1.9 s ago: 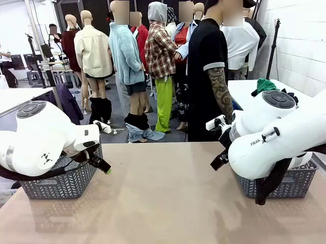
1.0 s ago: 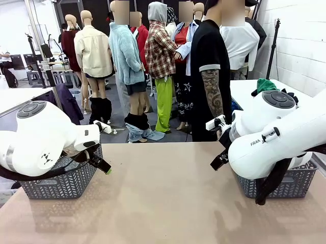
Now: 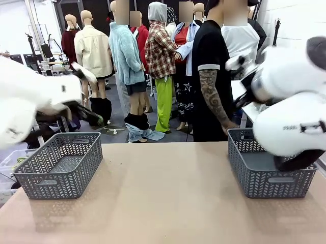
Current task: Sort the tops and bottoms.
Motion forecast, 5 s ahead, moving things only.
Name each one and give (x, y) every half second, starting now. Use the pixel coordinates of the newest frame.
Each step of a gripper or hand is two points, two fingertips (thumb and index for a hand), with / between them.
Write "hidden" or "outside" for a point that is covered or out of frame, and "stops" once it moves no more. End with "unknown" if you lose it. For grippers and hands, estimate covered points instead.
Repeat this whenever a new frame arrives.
white perforated basket: hidden (276, 107) (265, 105) (222, 115) (179, 125) (164, 134) (165, 140) (163, 133) (165, 159) (161, 129) (163, 105)
green shorts: hidden (267, 88) (258, 88) (218, 94) (179, 100) (166, 107) (162, 124) (158, 173) (154, 191) stops
navy garment: hidden (288, 99) (275, 98) (222, 107) (169, 115) (151, 125) (148, 139) (127, 155) (121, 180) (126, 176) (126, 176)
navy garment: hidden (279, 96) (270, 95) (232, 105) (193, 114) (183, 124) (185, 136) (186, 148) (202, 180) (202, 173) (202, 173)
black garment: hidden hidden hidden hidden hidden hidden (165, 130) (153, 142) hidden (161, 159) (161, 159)
hand on the left: (239, 127)/(236, 134) (289, 106)/(287, 111) (276, 105)/(273, 110) (216, 110)/(213, 116) (155, 115)/(153, 121) (135, 124)/(132, 129) (133, 132)/(129, 139) (133, 112)/(127, 136) (142, 149)/(126, 159) (132, 118)/(118, 131) (135, 101)/(127, 108)
hand on the right: outside (257, 88)/(260, 94) (249, 89)/(252, 94) (226, 98)/(229, 106) (203, 107)/(207, 118) (196, 118)/(198, 129) (197, 123)/(199, 136) (200, 133)/(198, 145) (200, 148)/(203, 157) (203, 119)/(204, 132) (194, 91)/(198, 101)
robot's left gripper: (102, 124)/(85, 111) (29, 96)/(4, 91) outside stops
robot's right gripper: (251, 98)/(230, 112) outside/(299, 71) outside outside stops

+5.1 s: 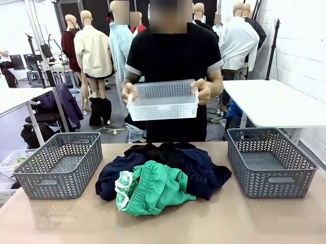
white perforated basket: (163, 100) (164, 112) (163, 117) (169, 115) (201, 110) (252, 104) (267, 104) stops
hand on the left: (135, 98)/(129, 103) (138, 109)/(134, 115) (138, 113)/(134, 119) (142, 111)/(139, 118) (183, 108)/(181, 115) (260, 104)/(259, 110) (280, 106)/(280, 112) (209, 132)/(205, 138) (172, 139)/(168, 144) (144, 140)/(141, 146) (140, 141)/(137, 147)
hand on the right: (193, 85)/(197, 95) (192, 102)/(195, 110) (191, 107)/(193, 115) (193, 103)/(198, 110) (215, 98)/(221, 102) (252, 92)/(250, 96) (265, 94)/(260, 97) (228, 117)/(231, 121) (213, 129)/(217, 134) (202, 138)/(207, 144) (200, 141)/(205, 147)
robot's left gripper: outside outside outside outside outside outside outside outside outside outside (64, 127)/(47, 113)

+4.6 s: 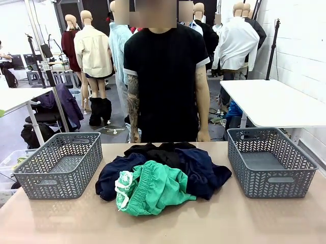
green shorts: (154, 188) (154, 188) (154, 188) (154, 188) (154, 188) (154, 188) (154, 188) (154, 189) (154, 190) (150, 171) (145, 148)
robot's left gripper: (4, 115)/outside (79, 137)/(63, 123) (75, 131)/(58, 117) (105, 146)/(90, 134) (132, 166)/(117, 157) (132, 179)/(116, 173) (138, 177)/(122, 172) (139, 184)/(127, 180) (134, 189)/(129, 187) (130, 188)/(129, 187) (133, 151)/(132, 150)

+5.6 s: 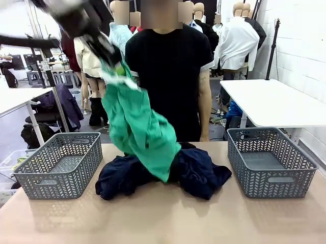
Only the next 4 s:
green shorts: (139, 121) (141, 90) (143, 80) (143, 81) (142, 81) (142, 81) (163, 79) (193, 79) (241, 91)
hand on the left: outside (142, 141)/(138, 146) (141, 141)/(137, 146) (139, 141)/(135, 146) (135, 140)/(131, 145) (133, 139)/(129, 145) (136, 140)/(132, 145) (139, 140)/(135, 146) (142, 140)/(138, 146)
hand on the right: (201, 141)/(205, 147) (200, 141)/(204, 147) (219, 130)/(225, 135) (245, 110)/(253, 111) (250, 100)/(261, 99) (246, 100)/(256, 100) (246, 99)/(255, 100) (247, 99)/(256, 100) outside
robot's left gripper: (122, 67)/(121, 66) (122, 10)/(119, 9) (123, 10)/(121, 9) (123, 10)/(121, 9) (123, 10)/(121, 9) (123, 10)/(121, 9) (125, 10)/(123, 9) (191, 8)/(189, 7) (240, 36)/(239, 35)

